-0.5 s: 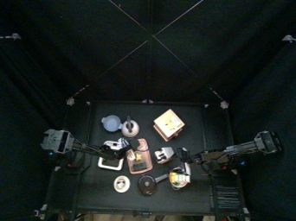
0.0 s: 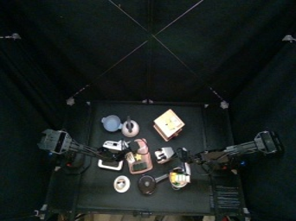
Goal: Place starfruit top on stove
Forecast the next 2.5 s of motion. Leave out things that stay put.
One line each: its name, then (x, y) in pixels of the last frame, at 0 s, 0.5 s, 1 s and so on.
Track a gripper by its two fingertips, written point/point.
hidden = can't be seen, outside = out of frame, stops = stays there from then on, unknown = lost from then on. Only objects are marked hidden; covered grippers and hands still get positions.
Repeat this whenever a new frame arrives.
white slotted spatula: (128, 154) (124, 159) (113, 160) (110, 159) (111, 158) (112, 157)
robot's left gripper: (136, 146)/(139, 153) (135, 150)/(138, 157) (121, 152)/(125, 159) (114, 152)/(119, 159) (116, 150)/(121, 158) (118, 146)/(124, 154)

